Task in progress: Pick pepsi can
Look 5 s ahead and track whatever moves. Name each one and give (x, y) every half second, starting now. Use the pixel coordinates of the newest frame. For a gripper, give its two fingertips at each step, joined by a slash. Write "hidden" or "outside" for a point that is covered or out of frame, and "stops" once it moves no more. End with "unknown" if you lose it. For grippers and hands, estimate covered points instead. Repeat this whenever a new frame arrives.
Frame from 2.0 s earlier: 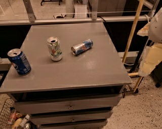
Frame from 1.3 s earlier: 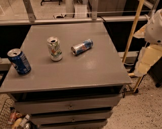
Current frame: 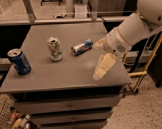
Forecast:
robot gripper: (96, 78)/(93, 47) (84, 82)/(82, 52) (70, 82)/(69, 53) (56, 81)/(56, 51) (47, 83)/(49, 53) (40, 83)/(43, 52) (32, 81)/(38, 50) (26, 80)/(33, 50) (19, 81)/(30, 51) (16, 78)/(26, 52) (13, 72)/(20, 54)

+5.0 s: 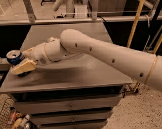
blue Pepsi can: (18, 63) (17, 64) (18, 63) (20, 61) (24, 62) (29, 64) (33, 68) (32, 68) (32, 68) (33, 69) (32, 68)
robot gripper: (13, 72)/(20, 54) (12, 69)/(18, 56) (13, 67)/(18, 55) (16, 66)/(20, 52) (22, 67)/(23, 53) (29, 71)/(27, 56) (33, 75)/(29, 60) (33, 75)/(29, 60) (33, 76)/(29, 61) (34, 78)/(28, 60) (38, 82)/(27, 54)

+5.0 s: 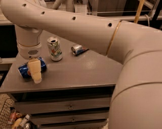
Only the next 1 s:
robot gripper: (38, 82)/(27, 54) (41, 80)/(31, 52) (50, 75)/(40, 45)

